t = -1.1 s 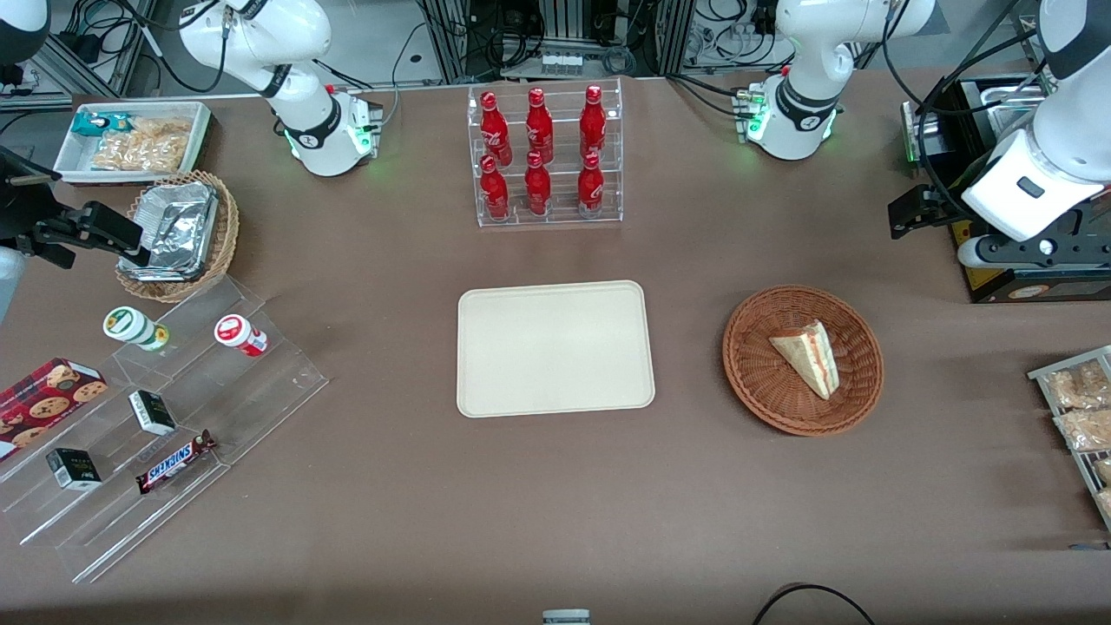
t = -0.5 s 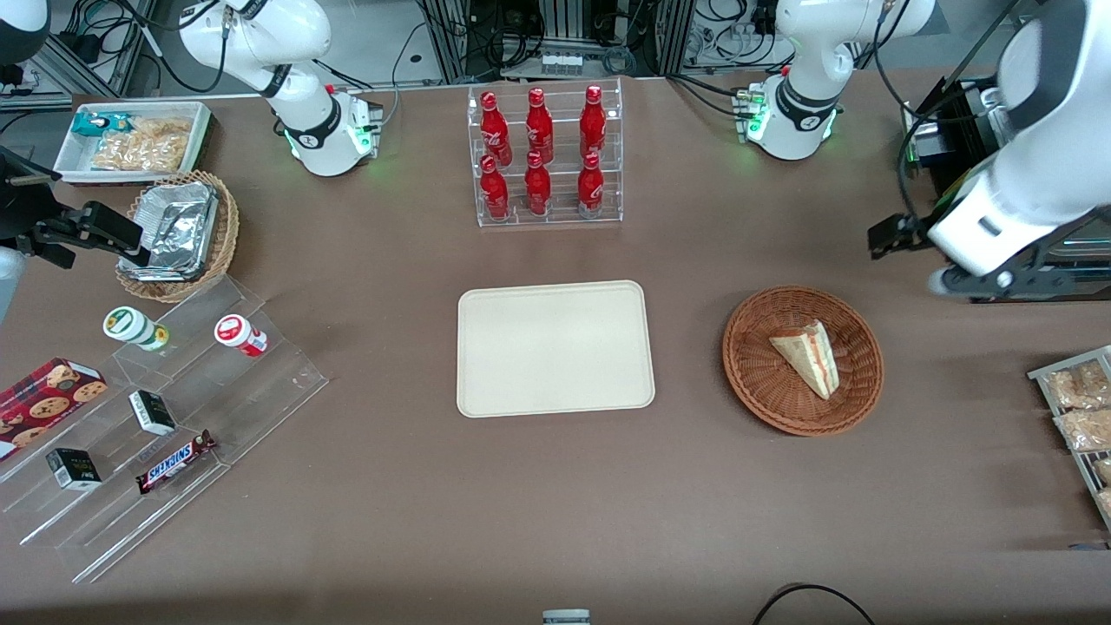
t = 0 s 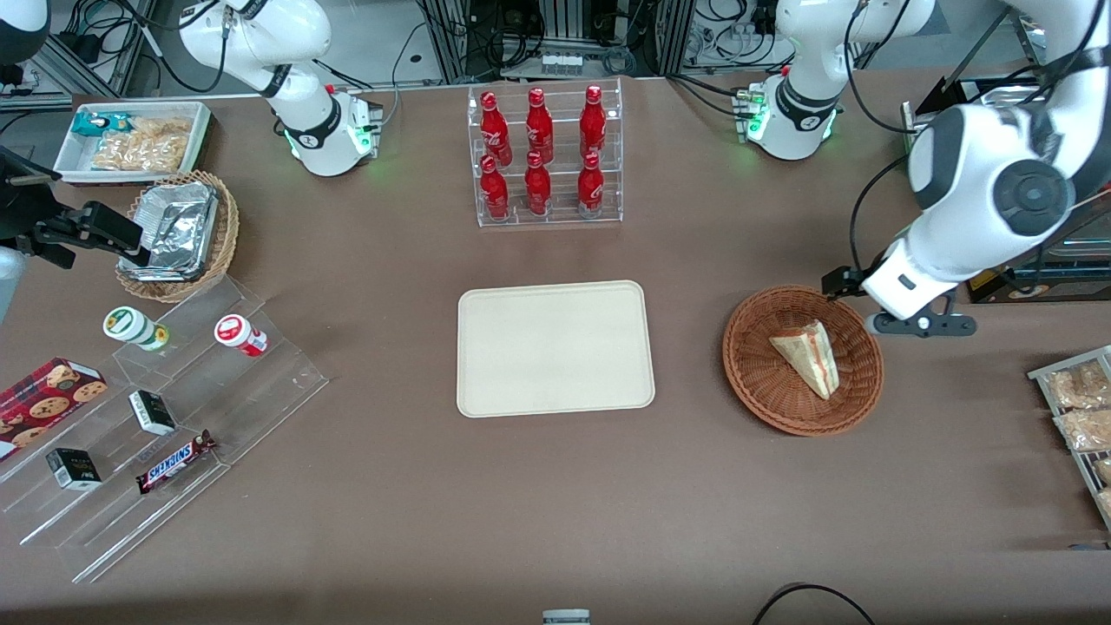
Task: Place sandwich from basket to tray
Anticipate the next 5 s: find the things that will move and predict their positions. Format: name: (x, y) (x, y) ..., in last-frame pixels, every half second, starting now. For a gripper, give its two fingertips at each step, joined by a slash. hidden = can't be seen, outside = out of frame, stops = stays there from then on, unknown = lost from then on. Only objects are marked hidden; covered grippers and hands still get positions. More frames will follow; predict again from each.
triangular sandwich: (807, 358) (807, 358) (807, 358) (807, 358) (807, 358) (804, 350) (758, 353) (678, 363) (618, 362) (581, 351) (555, 345)
gripper: (832, 296)/(889, 298) (816, 316)/(867, 311) (806, 341)/(848, 320) (789, 357)/(822, 328) (791, 353)/(815, 332) (803, 339)/(813, 333) (761, 328)/(769, 325) (672, 339)/(679, 337) (612, 341)/(620, 340) (571, 335)/(578, 334) (550, 320)/(557, 319)

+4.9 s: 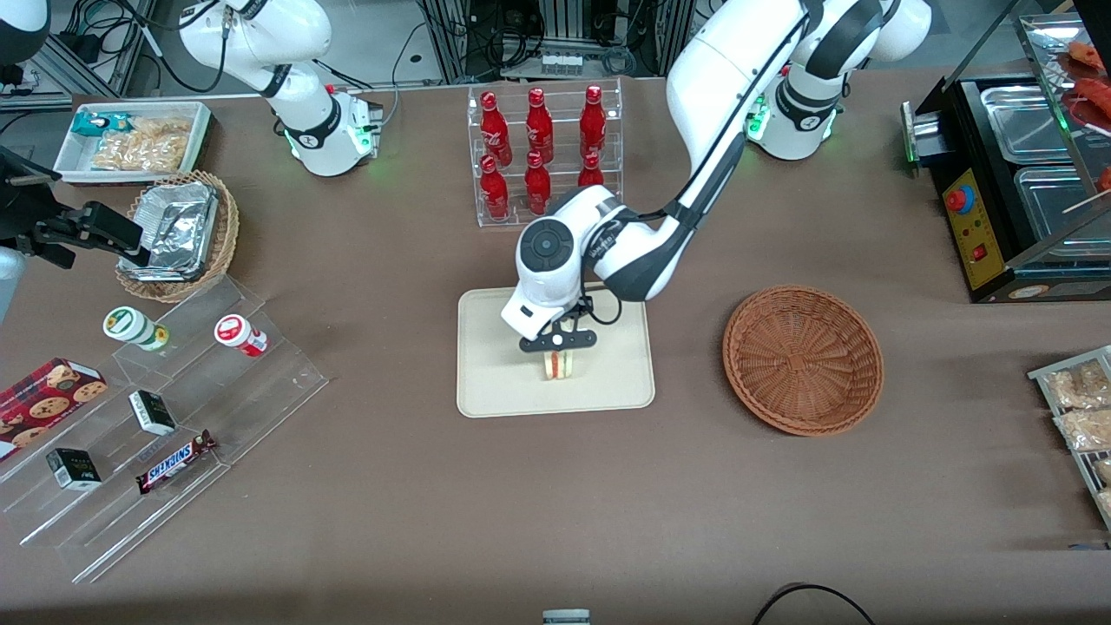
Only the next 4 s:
gripper: (554, 322)/(561, 321) (547, 327)/(554, 327) (527, 332)/(563, 328) (548, 319)/(600, 310) (614, 325)/(665, 306) (693, 332)/(746, 314) (773, 316)/(830, 301) (842, 273)/(904, 264) (894, 247)/(960, 245)

